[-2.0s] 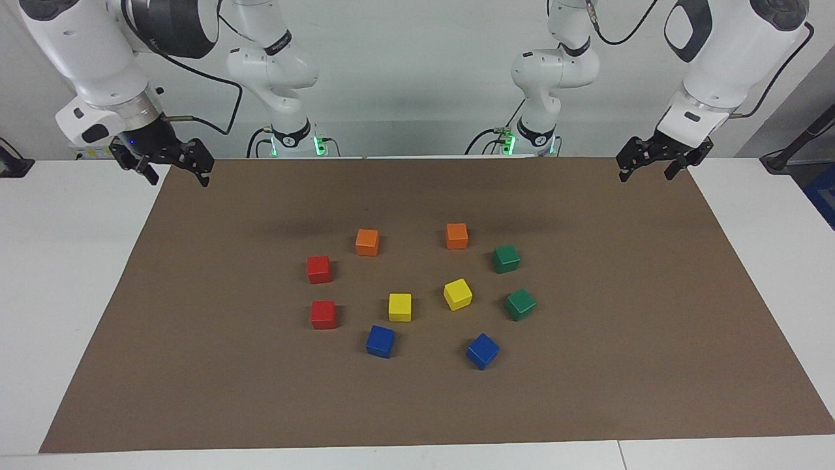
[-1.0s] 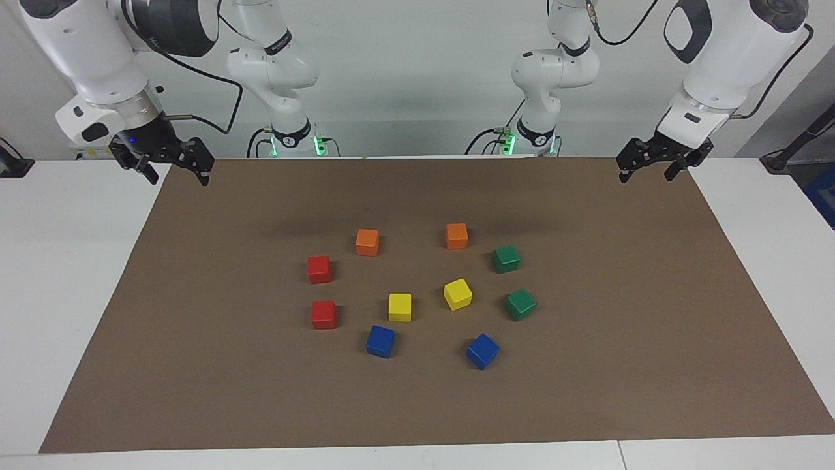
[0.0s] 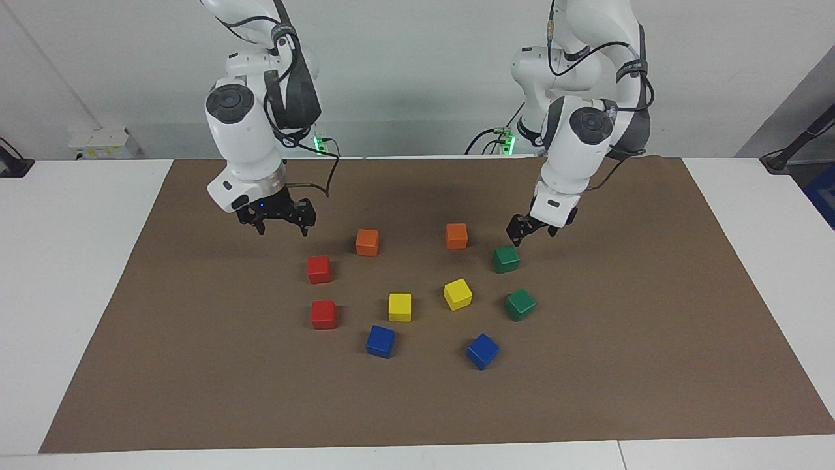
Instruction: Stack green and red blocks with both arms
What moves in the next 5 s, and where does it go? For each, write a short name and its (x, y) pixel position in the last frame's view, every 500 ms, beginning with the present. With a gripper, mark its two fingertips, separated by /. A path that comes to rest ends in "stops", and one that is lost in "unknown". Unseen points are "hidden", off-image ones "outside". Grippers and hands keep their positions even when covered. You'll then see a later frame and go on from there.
red block: (320, 269) (320, 269) (320, 269) (320, 269) (320, 269) (320, 269) (319, 269) (305, 266) (253, 261) (221, 266) (222, 277)
green block: (506, 259) (506, 259) (506, 259) (511, 259) (537, 260) (581, 263) (617, 268) (617, 272) (613, 275) stops
robot's left gripper: (516, 244)/(548, 234) (497, 254)/(528, 245) (489, 258)/(520, 250) (493, 259)/(515, 253) (520, 259)/(538, 253) (592, 260)/(612, 259) (611, 265)/(630, 263) (603, 269)/(623, 267) (602, 270)/(621, 269) (601, 271)/(620, 269) (602, 274)/(635, 269)
robot's right gripper: (266, 233)/(306, 234) (284, 243)/(322, 241) (289, 259)/(326, 257) (295, 265)/(331, 261) (298, 271)/(334, 267) (298, 271)/(334, 267) (300, 274)/(334, 271) (305, 273)/(326, 272) (235, 264)/(258, 264) (206, 264)/(230, 264) (213, 281)/(235, 281)

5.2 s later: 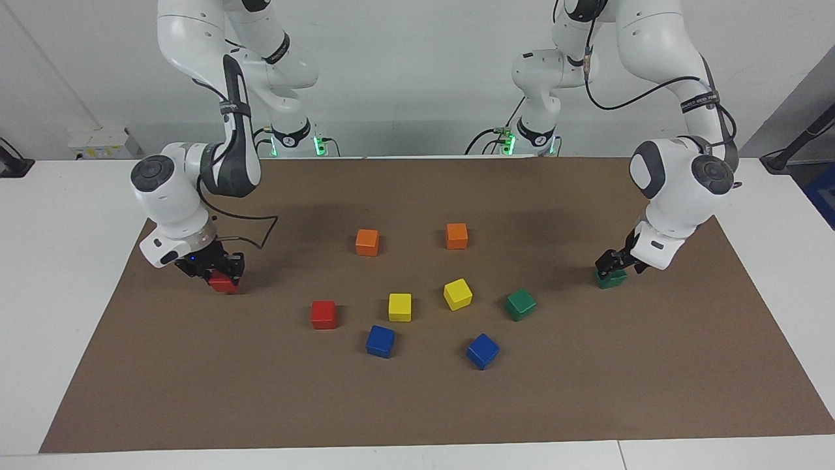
red block: (324, 315) (324, 315) (324, 315) (324, 315) (324, 315) (324, 315) (324, 315) (321, 315) (285, 299) (241, 284) (211, 274)
green block: (521, 304) (521, 304) (521, 304) (521, 304) (521, 304) (523, 302) (541, 290) (599, 265) (627, 258) stops
robot's left gripper: (603, 276)/(636, 270) (558, 293)/(590, 280) (518, 306)/(548, 289) (504, 307)/(531, 290) (505, 308)/(531, 290) (508, 309)/(527, 295) (541, 284)/(559, 275) (611, 247)/(632, 245) (613, 256)/(634, 255) stops
robot's right gripper: (213, 282)/(235, 282) (214, 284)/(236, 284) (216, 288)/(237, 288) (207, 281)/(246, 280) (264, 287)/(305, 284) (292, 308)/(332, 306) (303, 317)/(341, 314) (310, 318)/(334, 317) (265, 296)/(289, 297) (206, 269)/(230, 269) (202, 274)/(225, 274)

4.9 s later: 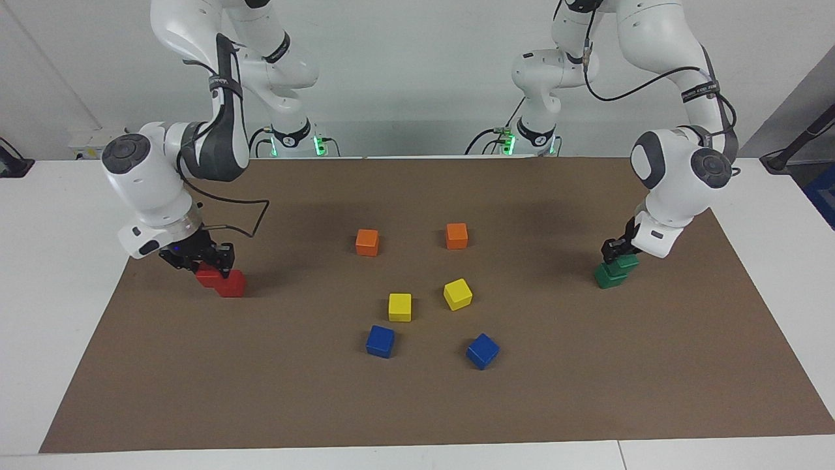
robot's left gripper: (609, 260)/(627, 255) (611, 261)/(630, 256) (608, 261)/(626, 256) (605, 262)/(631, 256) (607, 260)/(639, 253) (638, 218)/(673, 210) (647, 179)/(683, 171) (638, 178)/(679, 172) (640, 186)/(679, 180) stops
robot's right gripper: (202, 275)/(224, 275) (207, 274)/(230, 274) (212, 275)/(234, 275) (213, 275)/(234, 275) (211, 276)/(233, 276) (211, 277)/(232, 277) (211, 277)/(233, 277) (208, 276)/(236, 276) (201, 274)/(240, 274) (179, 240)/(223, 240) (160, 173)/(209, 172)

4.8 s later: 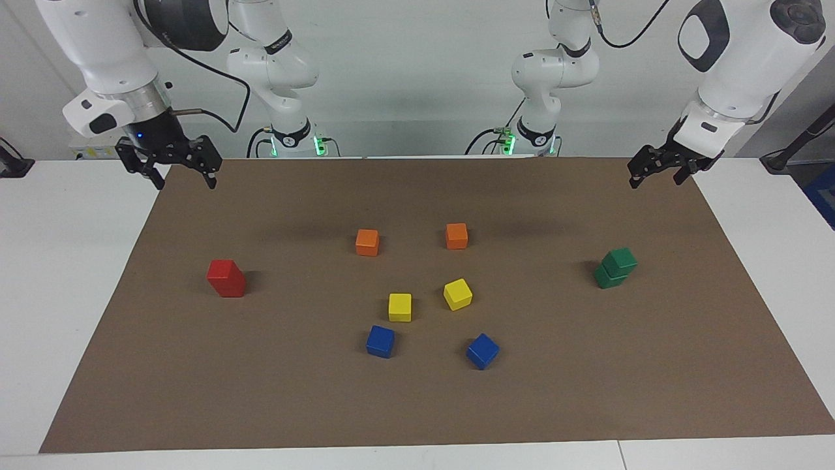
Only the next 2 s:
robot's right gripper: (163, 186)/(211, 186) (157, 166)/(206, 166) (160, 169)/(208, 169) stops

